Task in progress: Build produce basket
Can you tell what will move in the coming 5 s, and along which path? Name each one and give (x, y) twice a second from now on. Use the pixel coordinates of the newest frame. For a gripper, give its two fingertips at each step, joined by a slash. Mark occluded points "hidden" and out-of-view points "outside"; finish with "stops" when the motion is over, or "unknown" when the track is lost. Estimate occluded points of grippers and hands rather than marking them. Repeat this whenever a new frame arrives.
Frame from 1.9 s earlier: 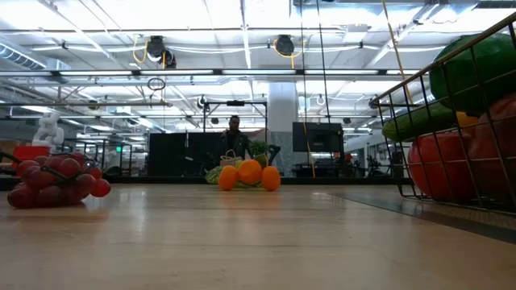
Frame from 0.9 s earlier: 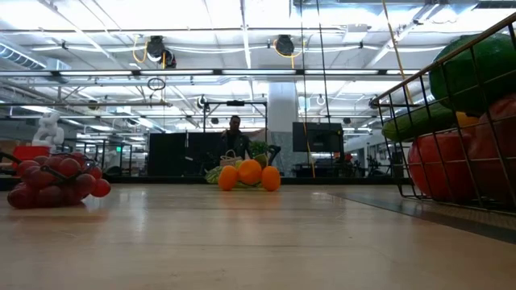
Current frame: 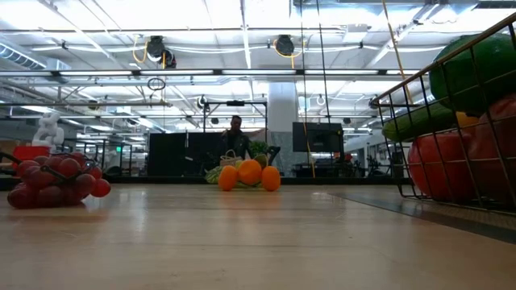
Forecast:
robot's left gripper: outside outside outside outside outside outside outside outside outside outside (228, 5)/outside

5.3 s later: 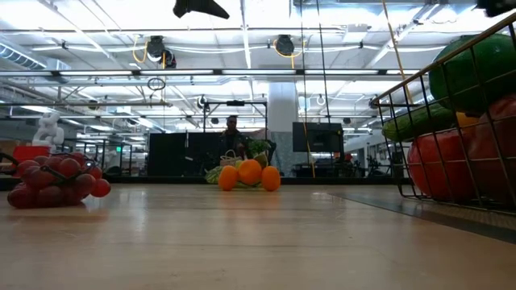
cluster of oranges: (249, 176) (249, 176) (249, 176) (249, 176) (249, 176) (249, 176) (249, 176) (250, 167) (258, 135) (276, 63) (293, 8)
robot's left gripper: (229, 17)/outside (226, 33)/(235, 17) (238, 75)/(245, 63) (240, 135)/(252, 124) (245, 143)/(247, 137) (250, 163)/(248, 160) (253, 168)/(250, 168) (252, 168)/(250, 168) (256, 126)/(257, 122) (268, 59)/(273, 50) outside
robot's right gripper: outside outside/(370, 31) outside/(355, 33) outside/(352, 30) outside/(349, 25) outside/(352, 15) stops

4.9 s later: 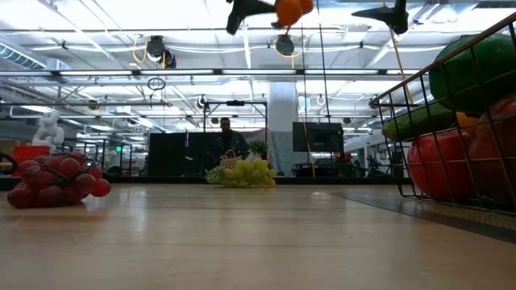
robot's left gripper: (282, 9)/outside outside outside outside outside outside outside outside outside outside outside
robot's right gripper: outside/(352, 19) outside/(351, 15) outside/(350, 15) outside/(350, 16) outside/(350, 13) outside/(350, 13) outside/(348, 4) outside outside outside outside

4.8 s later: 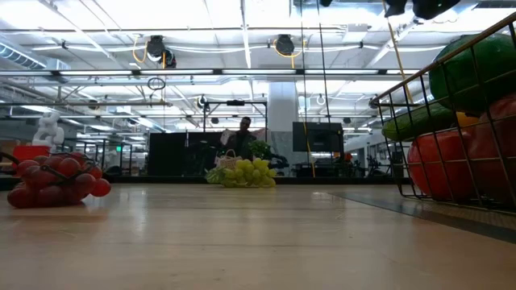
cluster of oranges: hidden hidden hidden hidden hidden hidden hidden (454, 3) hidden (510, 24) hidden
robot's left gripper: outside outside outside outside outside outside (219, 25)/(228, 8) (220, 19)/(228, 2) (220, 18)/(227, 1) (219, 16)/outside (193, 23)/(201, 8)

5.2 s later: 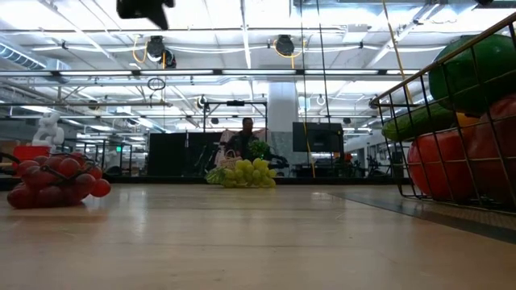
bunch of red grapes: (56, 181) (56, 181) (56, 181) (58, 181) (63, 182) (60, 181) (49, 181) (49, 182) (57, 180) (79, 174) (101, 169)
robot's left gripper: (167, 29)/(172, 8) (113, 95)/(92, 73) (88, 135)/(59, 125) (88, 162)/(70, 158) (86, 169)/(81, 168) (109, 173)/(91, 172) (93, 178)/(91, 178) (95, 165)/(72, 163) (93, 172)/(84, 171) (93, 175)/(92, 175) (142, 128)/(142, 128)
robot's right gripper: outside outside outside outside outside (514, 11)/outside (513, 7)/outside (512, 7)/outside (500, 11)/(510, 36) stops

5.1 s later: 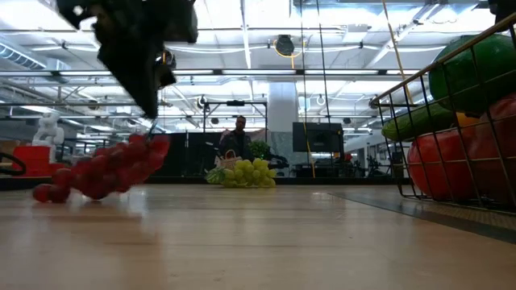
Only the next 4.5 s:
bunch of red grapes: (106, 168) (229, 98) (245, 41) (250, 32) (271, 38) (268, 43) (293, 19) (277, 15) (255, 111) (234, 172)
robot's left gripper: (151, 118)/(151, 118) (220, 33)/(220, 33) outside outside outside outside outside outside outside (237, 27)/(237, 26)
robot's right gripper: (499, 12)/(506, 37) outside outside outside/(270, 2) outside outside outside outside outside (300, 4)/(301, 15)

